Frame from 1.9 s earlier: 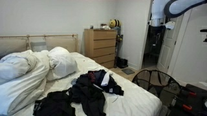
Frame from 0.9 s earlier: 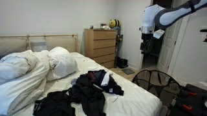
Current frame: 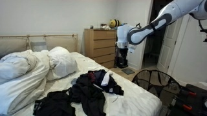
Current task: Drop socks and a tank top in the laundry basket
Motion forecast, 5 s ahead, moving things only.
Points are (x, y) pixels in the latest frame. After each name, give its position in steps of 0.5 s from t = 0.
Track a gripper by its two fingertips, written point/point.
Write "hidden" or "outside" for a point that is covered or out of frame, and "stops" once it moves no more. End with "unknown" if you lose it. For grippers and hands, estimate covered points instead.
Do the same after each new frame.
white patterned sock: (106, 78) (106, 78) (106, 78) (106, 78) (105, 79) (105, 79) (106, 70) (108, 59) (114, 50) (129, 50) (147, 52)
gripper: (125, 61)/(122, 66) (116, 67)/(110, 71) (111, 73)/(104, 75) (110, 75)/(102, 77) (109, 76)/(103, 78) (106, 76)/(105, 77) (105, 70)/(105, 70) (107, 51)/(106, 51) (113, 42)/(113, 42) (129, 40)/(128, 40) (148, 43)/(147, 44)

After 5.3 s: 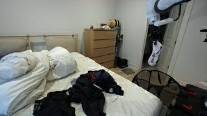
white patterned sock: (155, 53) (163, 54) (165, 60) (165, 66) hidden hidden hidden hidden hidden hidden hidden
gripper: (156, 45)/(155, 45) (166, 46)/(165, 46) (168, 49)/(167, 49) (172, 50)/(168, 52) (174, 47)/(166, 50) (158, 50)/(152, 53) (142, 54)/(137, 58) (128, 59)/(124, 63) (116, 61)/(111, 64) (106, 60)/(101, 63) (102, 66)/(96, 69)

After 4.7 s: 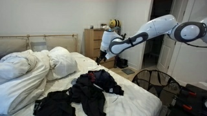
red and navy patterned sock: (93, 76) (93, 76) (93, 76) (93, 76) (93, 76) (92, 76) (92, 76) (92, 76) (93, 76) (94, 74) (97, 64)
gripper: (104, 61)/(99, 64) (102, 68)/(96, 71) (100, 72)/(94, 76) (101, 76)/(95, 80) (101, 77)/(95, 81) (99, 77)/(93, 82) (99, 77)/(93, 82) (99, 78)/(95, 81) (97, 80)/(97, 81) (98, 77)/(98, 77) (102, 58)/(101, 58)

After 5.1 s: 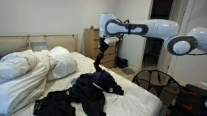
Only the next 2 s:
red and navy patterned sock: (98, 62) (109, 52) (123, 45) (133, 38) (139, 37)
gripper: (102, 55)/(102, 55) (113, 39)/(112, 39) (125, 29)/(125, 29) (136, 22)/(136, 22) (143, 23)/(143, 23)

